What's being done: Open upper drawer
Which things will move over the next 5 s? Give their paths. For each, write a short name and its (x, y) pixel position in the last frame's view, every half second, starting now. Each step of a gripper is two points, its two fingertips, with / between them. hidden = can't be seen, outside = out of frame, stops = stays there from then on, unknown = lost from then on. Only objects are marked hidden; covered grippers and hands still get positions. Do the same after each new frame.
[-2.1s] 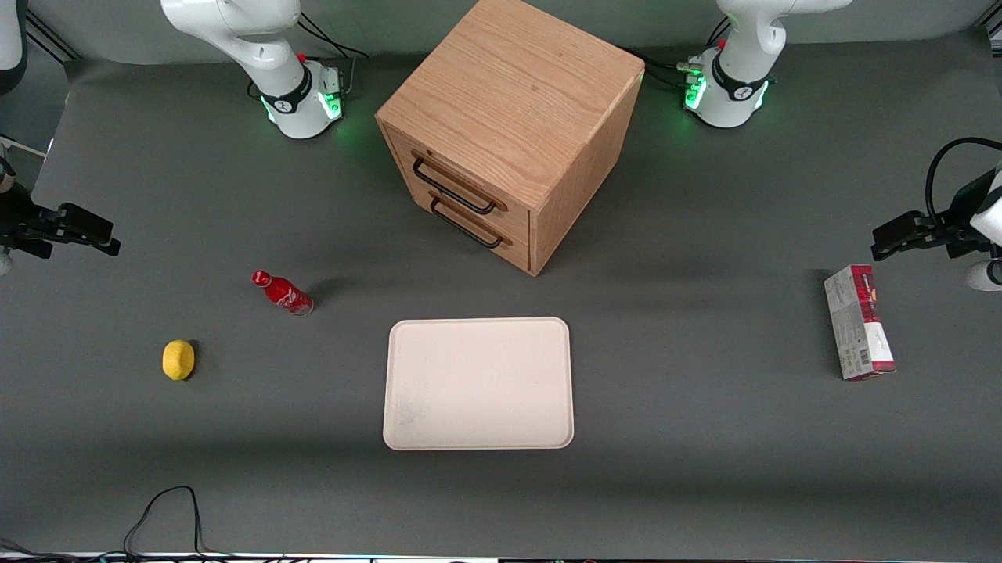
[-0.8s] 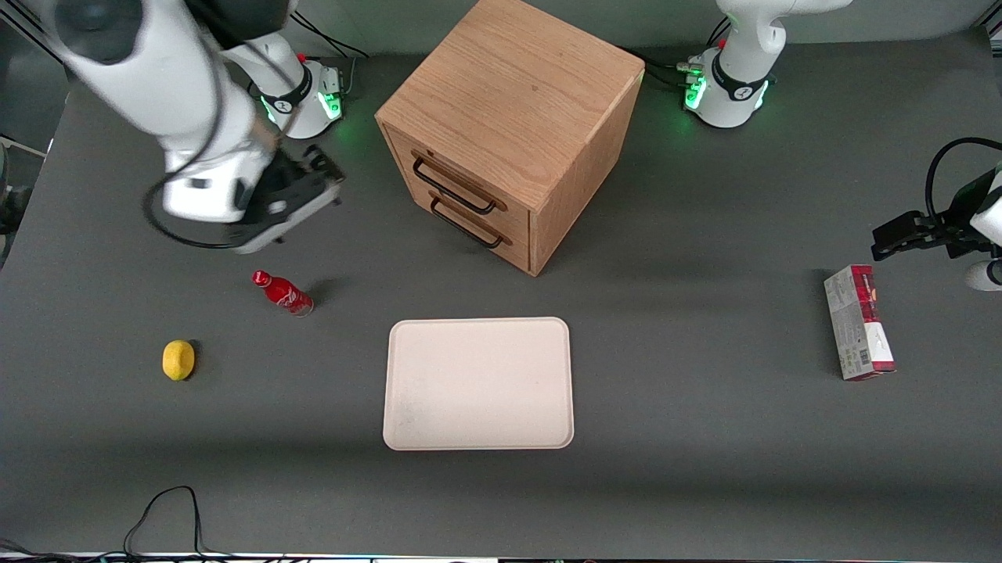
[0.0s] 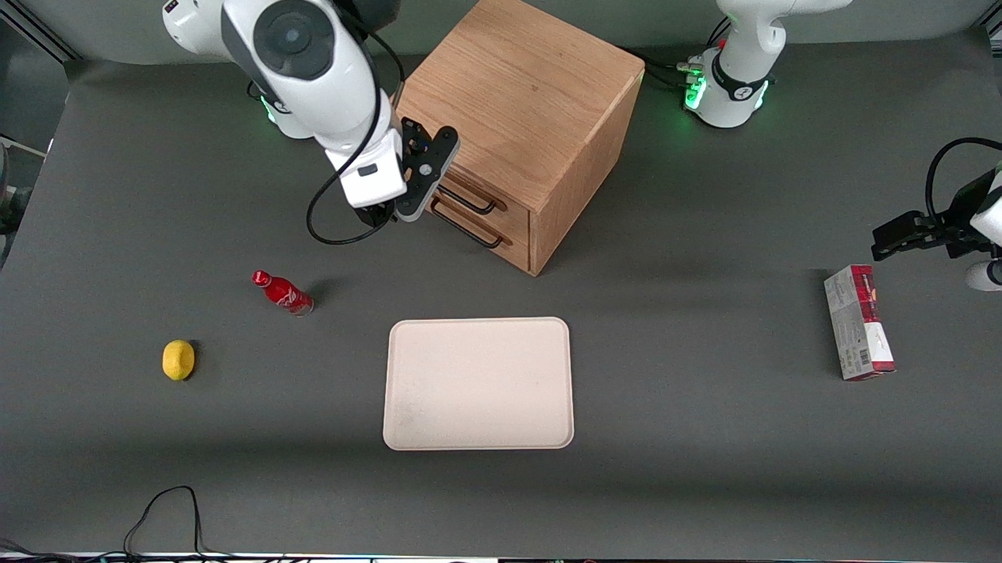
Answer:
wooden upper drawer: (499, 133) (499, 133) (499, 133) (499, 133) (499, 133) (499, 133) (499, 133) (497, 135) (487, 148) (472, 167) (456, 186)
gripper: (392, 216)/(421, 168) (404, 210)/(429, 160) (408, 206)/(435, 158) (424, 215)/(450, 170) (423, 221)/(449, 178) (422, 227)/(448, 186) (427, 232)/(452, 192) (430, 237)/(454, 197) (409, 253)/(436, 213) (400, 262)/(427, 222) (382, 283)/(413, 244)

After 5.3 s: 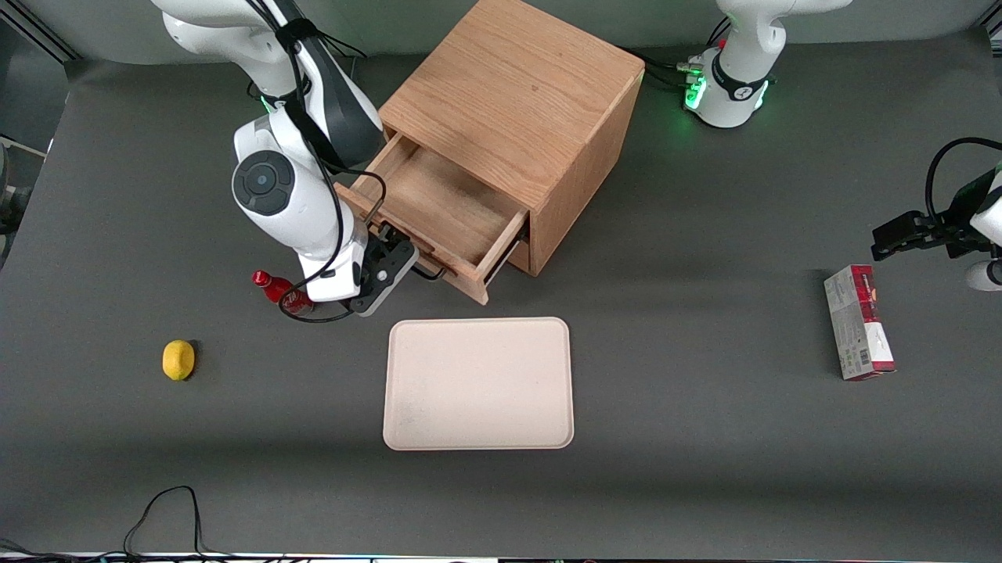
wooden upper drawer: (448, 197) (433, 216) (418, 235) stops
gripper: (369, 298)/(402, 260) (347, 324)/(381, 285) (326, 344)/(361, 305) (316, 350)/(353, 311) (306, 342)/(343, 301) (254, 342)/(299, 300) (159, 305)/(217, 276) (108, 281)/(169, 270) (66, 258)/(127, 252) (52, 255)/(114, 252) (58, 256)/(119, 253)

